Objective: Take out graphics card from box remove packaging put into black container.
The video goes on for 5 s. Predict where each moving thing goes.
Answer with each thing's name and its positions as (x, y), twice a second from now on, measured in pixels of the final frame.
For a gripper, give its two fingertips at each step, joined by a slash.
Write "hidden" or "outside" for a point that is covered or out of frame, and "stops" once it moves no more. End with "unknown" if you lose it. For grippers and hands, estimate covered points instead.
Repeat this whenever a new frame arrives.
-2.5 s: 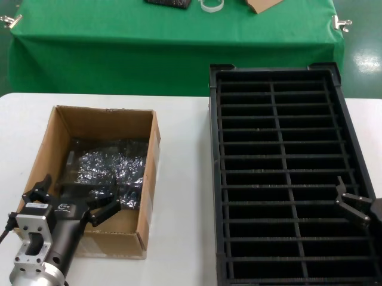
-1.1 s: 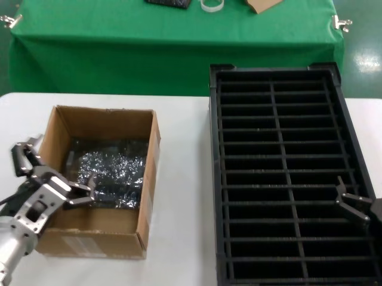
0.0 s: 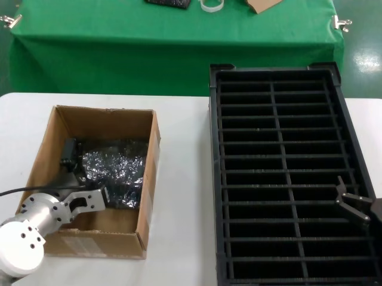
translucent antistatic bag: (106, 168) (106, 166) (107, 159) (105, 155) (103, 147) (105, 163) (105, 165) (106, 166) (106, 166) (106, 166) (106, 162)
graphics card with metal bracket: (101, 169) (102, 167) (102, 160) (101, 156) (99, 149) (100, 164) (101, 166) (101, 166) (101, 166) (101, 166) (101, 163)
robot's left gripper: (86, 142)/(98, 189) (81, 133)/(98, 177) (84, 131)/(97, 164) (94, 142)/(103, 163) (99, 148)/(101, 153) (104, 113)/(105, 116) (92, 115)/(94, 119) (88, 134)/(91, 141) (107, 150)/(116, 177) (100, 160)/(109, 191) (100, 160)/(105, 179)

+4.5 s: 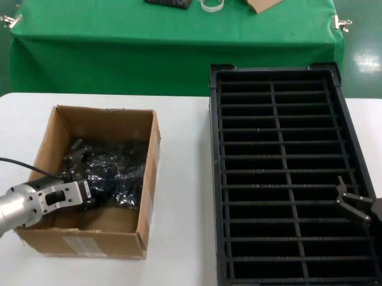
translucent antistatic bag: (106, 166) (106, 162) (106, 157) (102, 158) (93, 137) (93, 103) (103, 80) (114, 85) (122, 99) (123, 106) (120, 111)
graphics card with metal bracket: (101, 166) (101, 163) (100, 158) (96, 160) (87, 141) (85, 109) (93, 86) (103, 91) (112, 104) (113, 110) (111, 115)
robot's left gripper: (100, 160)/(109, 191) (100, 160)/(105, 179) (102, 169)/(104, 173) (102, 158)/(103, 161) (87, 132)/(88, 135) (76, 94)/(78, 97) (78, 63)/(81, 66) (103, 71)/(105, 74) (113, 89)/(115, 93) (115, 93)/(116, 96) (113, 97)/(115, 100)
robot's right gripper: (341, 181)/outside (341, 181)/outside (341, 181)/outside (341, 181)/outside (341, 181)/outside (341, 181)/outside (341, 181)/outside (261, 134)/(316, 109) (195, 127)/(238, 88) (176, 128)/(214, 87) (174, 128)/(208, 92)

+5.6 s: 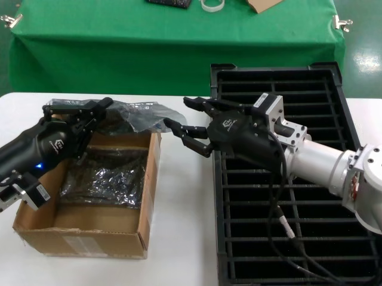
translucent antistatic bag: (117, 117) (114, 115) (117, 118) (122, 122) (122, 123) (121, 123) (122, 123) (125, 121) (128, 125) (130, 130) (133, 135)
graphics card with metal bracket: (109, 120) (106, 118) (111, 121) (118, 125) (119, 126) (118, 126) (120, 126) (123, 124) (125, 126) (128, 131) (132, 136)
robot's left gripper: (108, 108)/(109, 111) (101, 106)/(103, 109) (111, 109)/(113, 112) (125, 119)/(126, 122) (121, 117)/(122, 120) (119, 118)/(120, 121) (121, 122)/(122, 125) (125, 113)/(126, 116) (126, 114)/(127, 116) (130, 124)/(131, 127) (133, 133)/(134, 136)
robot's right gripper: (170, 120)/(188, 103) (170, 115)/(174, 111) (164, 125)/(166, 123) (166, 127)/(168, 125) (170, 127)/(172, 126) (168, 129)/(170, 127) (163, 129)/(165, 127) (161, 134)/(163, 132) (157, 140)/(163, 134) (155, 147)/(169, 129) (155, 144)/(167, 128)

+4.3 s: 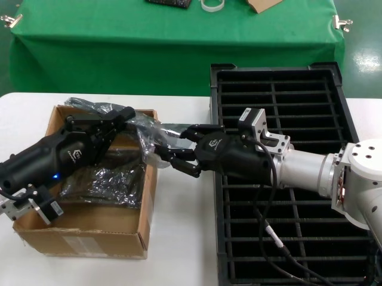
translucent antistatic bag: (129, 127) (133, 135) (135, 136) (138, 134) (137, 129) (144, 115) (147, 111) (147, 96) (142, 88) (122, 46) (129, 63)
graphics card with metal bracket: (127, 128) (131, 136) (134, 136) (137, 136) (140, 132) (152, 122) (161, 113) (169, 81) (221, 51) (289, 48) (295, 56)
robot's left gripper: (129, 119)/(130, 122) (131, 131)/(132, 134) (135, 128)/(136, 132) (138, 132)/(139, 135) (136, 124)/(137, 127) (136, 119)/(137, 122) (134, 115)/(135, 118) (130, 112)/(131, 115) (125, 105)/(126, 108) (102, 66)/(105, 69) (120, 71)/(123, 71)
robot's right gripper: (155, 144)/(166, 131) (155, 146)/(171, 127) (150, 145)/(160, 132) (150, 142)/(154, 137) (154, 137)/(159, 132) (161, 123)/(165, 117) (171, 119)/(176, 113) (174, 88)/(179, 82) (225, 58)/(232, 50) (304, 57)/(313, 51) (303, 67)/(311, 62)

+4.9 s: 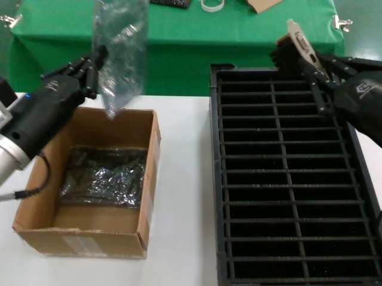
cardboard box: (92, 183) (92, 183) (93, 179) (81, 178) (67, 180) stops
translucent antistatic bag: (121, 51) (162, 111) (176, 164) (191, 186) (197, 177) (192, 173) (189, 176) (179, 184) (173, 189) stops
graphics card with metal bracket: (297, 55) (290, 61) (291, 65) (290, 68) (287, 70) (281, 73) (273, 74) (271, 75) (272, 76) stops
dark shiny packaged card: (103, 178) (103, 178) (95, 171) (83, 171) (75, 174) stops
robot's left gripper: (102, 55)/(105, 55) (141, 113)/(144, 112) (149, 162)/(152, 161) (178, 183)/(181, 183) (186, 165)/(188, 165) (176, 159)/(180, 158) (161, 145)/(176, 143) (41, 81)/(69, 70) outside outside outside
robot's right gripper: (305, 65)/(313, 60) (300, 72)/(307, 67) (299, 76)/(307, 70) (299, 78)/(306, 73) (295, 80)/(303, 75) (290, 83)/(297, 78) (279, 84)/(286, 78) (277, 84)/(284, 79) (281, 87)/(288, 82) (282, 86)/(288, 81) (286, 85)/(292, 80)

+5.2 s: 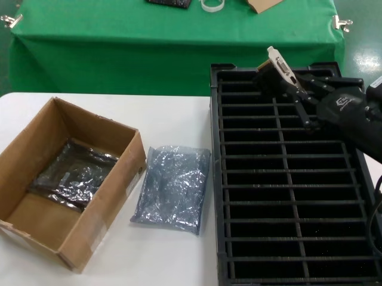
cardboard box: (68, 181) (72, 184) (77, 187) (83, 187) (87, 188) stops
translucent antistatic bag: (173, 189) (174, 189) (175, 187) (179, 180) stops
graphics card with metal bracket: (276, 77) (278, 77) (274, 76) (272, 76) (274, 77) (275, 80) (257, 91) (229, 107) (239, 106) (244, 122) (258, 138)
dark shiny packaged card: (75, 175) (81, 178) (88, 182) (94, 182) stops
robot's left gripper: outside outside (12, 214)/(15, 216) (25, 217)/(27, 219) (30, 215)/(32, 216) outside (9, 73)/(12, 73) (33, 66)/(36, 66) (30, 58)/(33, 57) (37, 59)/(38, 58) (29, 53)/(30, 52)
robot's right gripper: (287, 86)/(294, 81) (289, 86)/(296, 81) (285, 85)/(292, 80) (283, 85)/(290, 80) (285, 85)/(292, 80) (290, 86)/(296, 81) (262, 95)/(267, 90) (230, 109)/(234, 104) (243, 103)/(246, 97) (250, 120)/(252, 114) (270, 136)/(270, 130)

